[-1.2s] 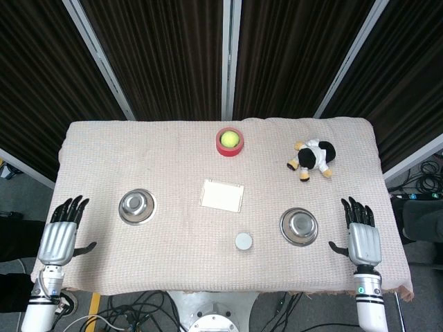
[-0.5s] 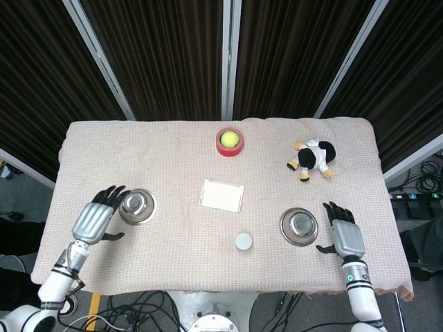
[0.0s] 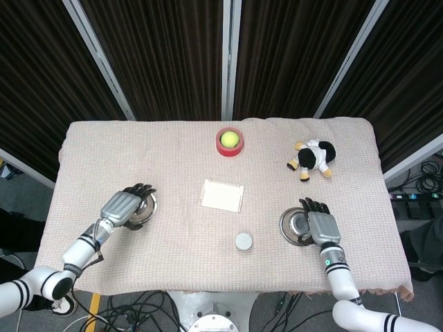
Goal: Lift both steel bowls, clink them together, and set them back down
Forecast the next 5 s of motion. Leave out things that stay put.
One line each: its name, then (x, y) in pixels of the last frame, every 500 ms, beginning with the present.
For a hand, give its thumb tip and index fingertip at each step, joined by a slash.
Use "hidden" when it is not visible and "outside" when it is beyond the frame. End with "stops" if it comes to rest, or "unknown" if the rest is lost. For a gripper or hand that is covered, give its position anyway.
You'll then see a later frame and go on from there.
steel bowl: (137, 206) (137, 206) (137, 207) (138, 200) (155, 187) (179, 182) (193, 180) (186, 178) (185, 178) (164, 179) (140, 193)
steel bowl: (299, 226) (299, 226) (298, 225) (298, 219) (283, 195) (248, 180) (216, 179) (215, 177) (205, 179) (229, 182) (288, 204)
left robot hand: (142, 226)/(156, 190) (140, 223)/(152, 192) (137, 223)/(147, 196) (137, 215)/(146, 187) (156, 204)/(158, 174) (182, 200)/(179, 167) (194, 197)/(192, 164) (187, 195)/(186, 161) (187, 195)/(184, 160) (166, 197)/(163, 162) (139, 208)/(144, 178)
right robot hand: (299, 238)/(300, 200) (297, 238)/(297, 202) (296, 238)/(295, 205) (295, 234)/(297, 204) (277, 212)/(283, 181) (243, 198)/(248, 165) (215, 196)/(218, 163) (216, 195)/(220, 162) (205, 198)/(208, 163) (227, 201)/(231, 166) (284, 222)/(289, 189)

